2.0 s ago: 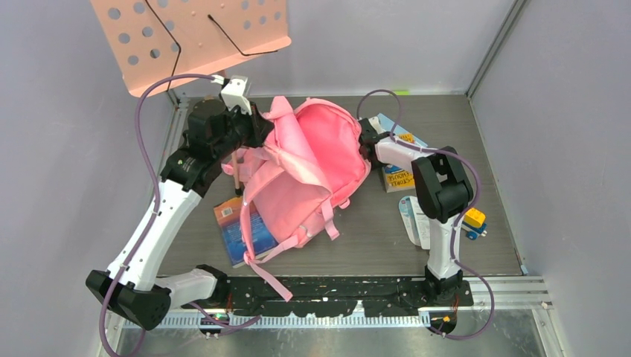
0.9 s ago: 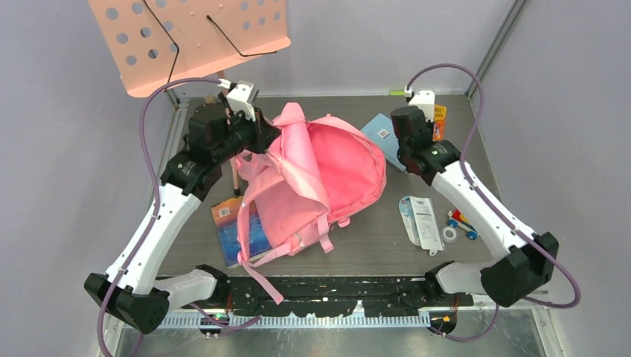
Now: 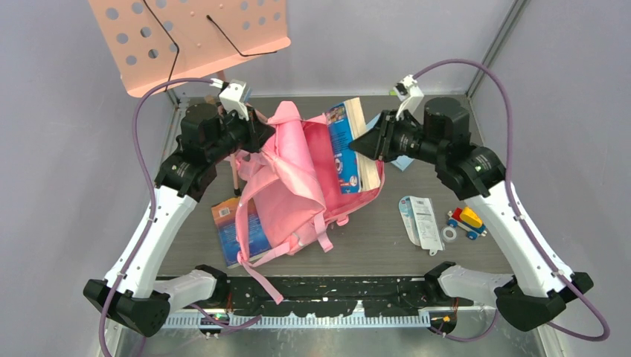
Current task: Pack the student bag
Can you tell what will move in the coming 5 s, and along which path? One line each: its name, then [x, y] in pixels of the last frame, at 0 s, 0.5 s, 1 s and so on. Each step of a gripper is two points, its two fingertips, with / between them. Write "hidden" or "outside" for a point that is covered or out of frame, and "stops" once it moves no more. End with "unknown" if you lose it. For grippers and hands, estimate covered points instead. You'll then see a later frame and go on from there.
yellow and blue paperback: [352, 146] [334, 165] [324, 168] [312, 177] [308, 181] [308, 181] [306, 181] [306, 181] [304, 181] [304, 181] [300, 186]
robot's left gripper: [272, 128]/[273, 128] [272, 128]/[273, 128] [271, 128]/[272, 129] [271, 129]/[272, 130] [271, 129]/[272, 129] [266, 129]/[268, 129] [262, 129]/[264, 130] [260, 129]/[261, 130] stops
robot's right gripper: [351, 144]/[355, 143] [332, 163]/[336, 163] [319, 165]/[323, 165] [327, 166]/[345, 167] [326, 171]/[348, 172] [360, 146]/[387, 149] [410, 144]/[433, 159] [375, 164]/[394, 174] [353, 164]/[373, 165] [349, 175]/[370, 168] [350, 179]/[368, 165]

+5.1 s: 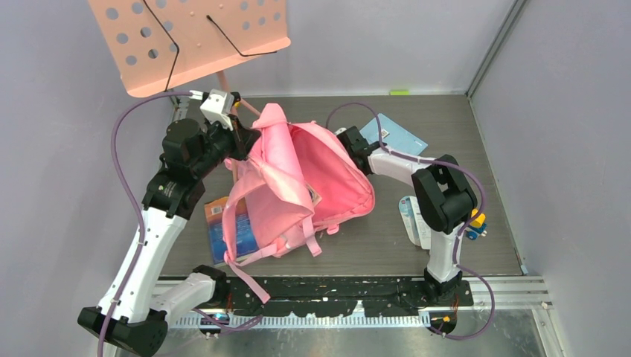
pink backpack: [296, 184] [296, 184] [295, 185] [292, 187] [289, 187] [284, 187] [283, 187] [283, 188] [291, 189] [302, 198] [303, 199]
yellow and blue paperback: [298, 187] [298, 187] [297, 188] [295, 194] [290, 195] [284, 195] [282, 195] [282, 195] hidden hidden hidden
green paperback: hidden hidden [346, 153] [371, 181] [376, 189] [375, 189] [381, 186] [387, 184] [388, 182] [394, 182] [397, 183]
blue and orange book: [232, 229] [232, 229] [231, 229] [228, 228] [222, 228] [216, 228] stops
robot's left gripper: [257, 130]/[258, 130] [256, 130]/[257, 130] [256, 130]/[258, 131] [258, 131]/[259, 131] [256, 130]/[257, 131] [255, 132]/[256, 132] [255, 132]/[257, 132] [259, 132]/[261, 132] [261, 129]/[274, 133] [296, 141]/[323, 152] [351, 163]/[374, 172]
robot's right gripper: [349, 178]/[367, 164] [351, 171]/[356, 168] [355, 173]/[356, 173] [369, 208]/[369, 208] [354, 200]/[376, 193] [352, 198]/[373, 190] [366, 189]/[373, 187] [374, 184]/[374, 184] [389, 170]/[390, 170] [400, 169]/[401, 169] [409, 167]/[410, 168]

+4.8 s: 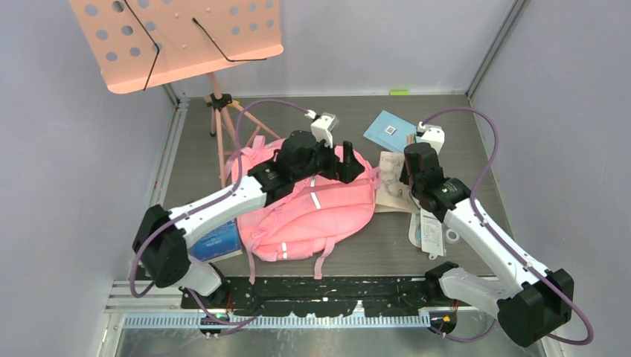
green paperback: [397, 182] [397, 183] [397, 184] [399, 184] [402, 186] [403, 159] [367, 140] [321, 165] [306, 187] stops
robot's left gripper: [340, 160]/[364, 168] [383, 185]/[401, 198] [392, 194]/[410, 205] [405, 192]/[416, 199] [396, 198]/[399, 199] [404, 183]/[408, 185] [371, 146]/[375, 148] [316, 199]/[320, 199] [267, 210]/[295, 207] [270, 198]/[292, 193] [281, 189]/[294, 186]
robot's right gripper: [409, 167]/[410, 167] [408, 172]/[408, 173] [407, 172]/[408, 172] [409, 172]/[410, 172] [401, 169]/[419, 174] [417, 133]/[449, 144] [420, 126]/[452, 138] [369, 156]/[394, 165] [336, 179]/[357, 186] [323, 180]/[340, 186] [316, 183]/[330, 189]

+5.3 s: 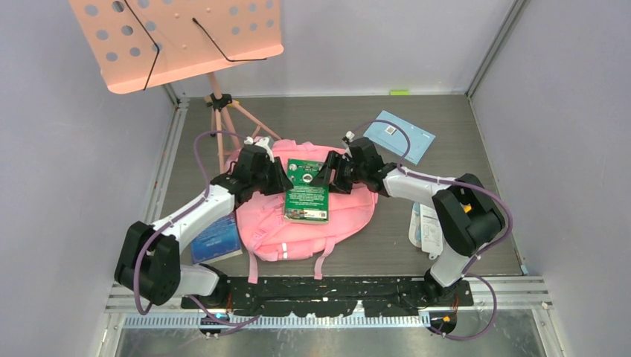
green paperback: [307, 190] [302, 188] [300, 188] [309, 182] [353, 138] [418, 155] [430, 163] [416, 176] [381, 177] [345, 196] hidden
robot's left gripper: [286, 187]/[292, 185] [282, 188]/[286, 187] [282, 189]/[285, 188] [281, 191]/[290, 189] [297, 176]/[321, 181] [358, 184]/[385, 193] [367, 182]/[377, 184] [358, 164]/[359, 165] [334, 153]/[335, 153] [327, 155]/[328, 155] [324, 154]/[325, 154]
robot's right gripper: [311, 184]/[324, 189] [309, 179]/[318, 184] [301, 181]/[307, 184] [304, 188]/[308, 188] [354, 131]/[360, 131] [430, 142]/[436, 144] [434, 156]/[441, 159] [420, 172]/[427, 174] [382, 167]/[386, 170] [339, 187]/[343, 189] [317, 174]/[320, 176]

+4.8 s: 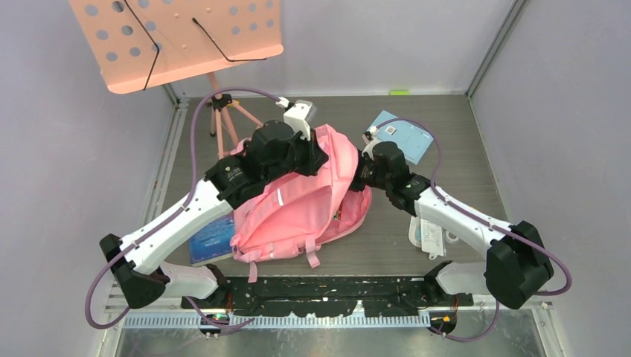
pink backpack: [299, 194] [298, 195] [296, 195] [295, 197] [295, 197] [293, 198] [296, 202] [298, 206] [299, 209] [321, 201] [322, 199]
robot's left gripper: [326, 156]/[327, 156] [323, 156]/[324, 156] [323, 156]/[324, 156] [321, 158]/[322, 158] [321, 159]/[322, 159] [323, 158]/[324, 158] [316, 160]/[317, 161] [318, 163]/[319, 163] [328, 168]/[329, 168] [337, 164]/[348, 169] [287, 174]/[316, 182]
robot's right gripper: [325, 178]/[328, 180] [309, 185]/[313, 187] [298, 184]/[310, 188] [310, 187]/[328, 192] [304, 191]/[310, 193] [300, 193]/[309, 195] [334, 193]/[357, 192] [362, 196]/[387, 200] [360, 203]/[371, 205] [390, 188]/[390, 188] [399, 188]/[399, 188]

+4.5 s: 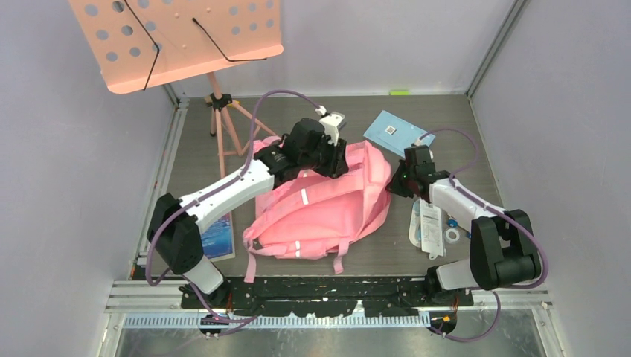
pink backpack: [320, 201] [322, 199] [324, 197] [332, 197] [335, 197] stops
blue and orange book: [208, 229] [208, 229] [208, 229] [208, 229] [208, 229] [208, 229] [208, 229] [212, 230] [230, 229] stops
robot's left gripper: [338, 164]/[347, 168] [287, 174]/[317, 182] [257, 182]/[288, 183] [272, 173]/[302, 175] [211, 207]/[241, 199] [208, 219]/[236, 213] [222, 216]/[227, 215] [227, 213]/[229, 213] [229, 211]/[231, 211] [232, 212]/[234, 211] [234, 211]/[236, 211]
robot's right gripper: [389, 188]/[389, 188] [399, 188]/[399, 188] [397, 186]/[397, 186] [401, 186]/[401, 186] [401, 187]/[401, 187] [401, 187]/[401, 187] [401, 187]/[401, 187] [401, 187]/[401, 187] [402, 187]/[403, 188] [423, 164]/[450, 179] [393, 140]/[418, 152]

